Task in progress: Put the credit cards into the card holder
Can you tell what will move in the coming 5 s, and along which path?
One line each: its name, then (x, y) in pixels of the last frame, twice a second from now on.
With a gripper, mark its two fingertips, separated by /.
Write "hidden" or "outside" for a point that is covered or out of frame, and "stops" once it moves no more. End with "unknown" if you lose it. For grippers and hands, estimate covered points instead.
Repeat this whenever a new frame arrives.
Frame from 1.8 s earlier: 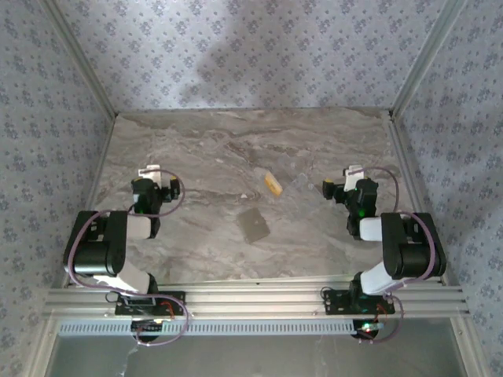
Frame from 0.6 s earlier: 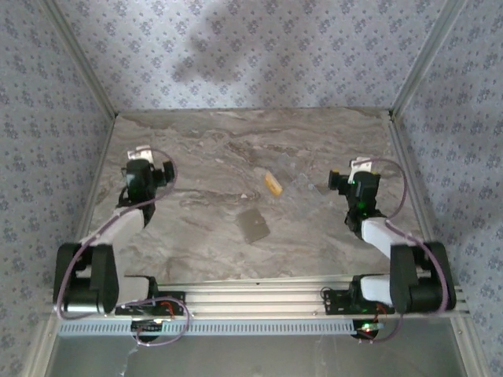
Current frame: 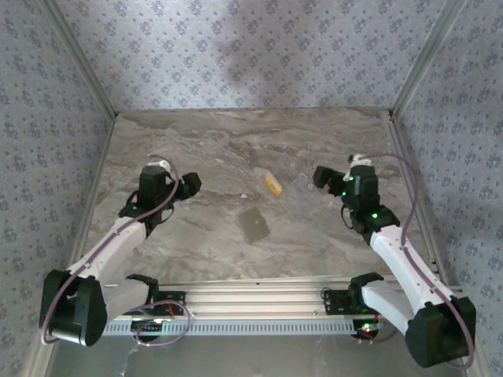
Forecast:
robot's left gripper: (179, 184)/(196, 178) (227, 207)/(232, 205) (242, 211)/(246, 210) stops
robot's right gripper: (321, 169)/(347, 177) (265, 199)/(287, 194) (261, 215)/(269, 213) (251, 217)/(262, 213) (251, 224)/(261, 219) (258, 220)/(258, 220) (271, 220)/(275, 219) (266, 214)/(275, 212) (251, 221)/(262, 219) (255, 222)/(267, 221) (258, 220)/(265, 220)

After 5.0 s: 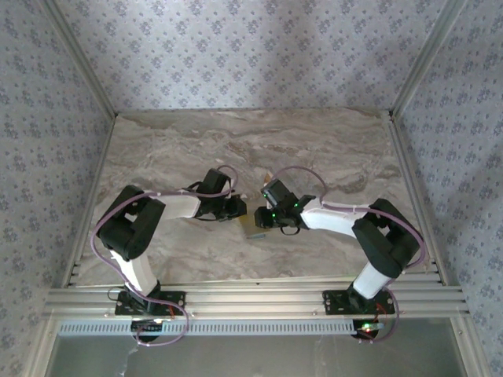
robot's left gripper: (245, 214)/(246, 214) (245, 214)/(246, 213) (241, 216)/(248, 214) (244, 220)/(246, 219) (249, 218)/(250, 218) (242, 217)/(247, 213) (217, 219)/(225, 211) (214, 215)/(223, 209) (235, 222)/(235, 222) stops
robot's right gripper: (258, 220)/(265, 220) (260, 217)/(263, 216) (263, 215)/(264, 214) (265, 215)/(266, 215) (252, 219)/(258, 217) (240, 222)/(249, 220) (230, 230)/(247, 224) (227, 231)/(245, 225) (229, 229)/(245, 225) (244, 222)/(256, 219) (254, 218)/(261, 215)

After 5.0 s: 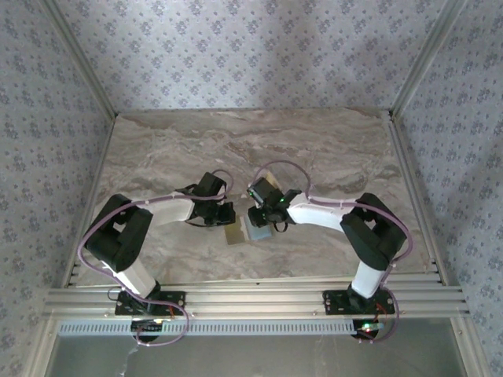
robot's left gripper: (232, 221)/(233, 220) (232, 221)/(233, 220) (232, 221)/(233, 220) (232, 221)/(233, 221) (232, 221)/(233, 221) (233, 221)/(233, 221) (233, 222)/(233, 221) (233, 222)/(233, 222) (233, 222)/(234, 221) (232, 220)/(234, 219) (216, 217)/(220, 214)
robot's right gripper: (254, 217)/(261, 215) (255, 219)/(263, 216) (257, 218)/(258, 218) (256, 217)/(257, 216) (247, 217)/(248, 216) (241, 223)/(248, 221) (242, 232)/(252, 230) (240, 237)/(254, 235) (239, 235)/(253, 231) (230, 232)/(242, 228) (229, 235)/(242, 231)

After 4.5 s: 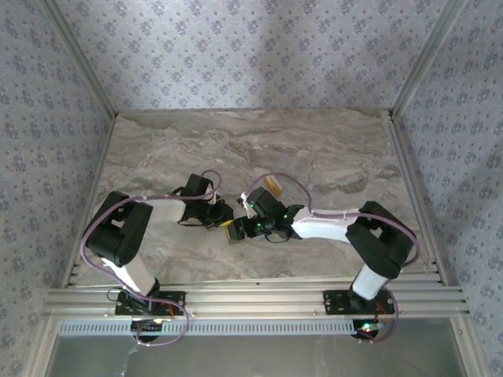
robot's left gripper: (232, 220)/(234, 219) (216, 217)/(220, 214) (214, 212)/(221, 208) (222, 220)/(228, 218) stops
robot's right gripper: (230, 232)/(242, 228) (229, 235)/(242, 231) (226, 236)/(240, 232) (231, 227)/(246, 223) (243, 226)/(257, 222) (247, 215)/(263, 211) (264, 176)/(277, 173) (266, 179)/(278, 175) (264, 183)/(275, 179) stops

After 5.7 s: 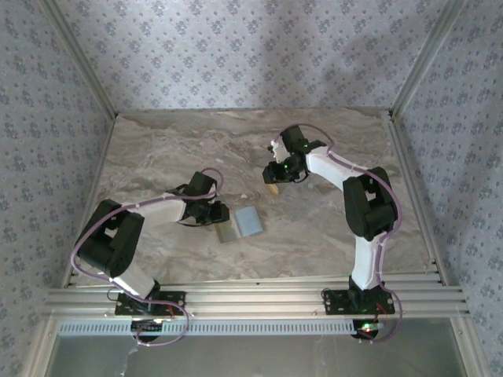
orange credit card: (271, 184) (270, 184) (270, 184) (272, 180) (273, 176) (273, 176) (257, 189) (244, 214) (244, 218) (242, 220) (240, 222)
robot's right gripper: (265, 181)/(272, 180) (267, 180)/(271, 180) (269, 180)/(270, 180) (274, 174)/(274, 174) (277, 169)/(278, 169) (278, 167)/(278, 167) (261, 182)/(262, 182) (245, 209)/(245, 209) (244, 212)/(245, 212) (242, 215)/(243, 215) (240, 216)/(242, 216)

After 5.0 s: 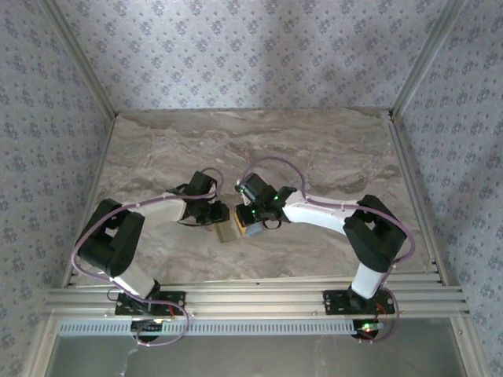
grey-beige folding card holder: (238, 224) (238, 224) (240, 223) (251, 221) stops
orange credit card: (240, 222) (240, 222) (243, 220) (255, 221) (258, 221) (263, 218) (260, 222) (258, 223) (257, 220) (254, 217) (253, 215)
robot's left gripper: (222, 219)/(227, 218) (222, 219)/(227, 218) (223, 219)/(228, 218) (235, 214)/(241, 213) stops
robot's right gripper: (240, 216)/(242, 216) (240, 220)/(243, 219) (245, 218)/(246, 218) (260, 220)/(260, 220) (262, 221)/(262, 221) (265, 218)/(265, 218) (261, 222)/(261, 223) (262, 221)/(262, 221) (260, 220)/(260, 220) (258, 216)/(258, 216) (256, 215)/(256, 215)

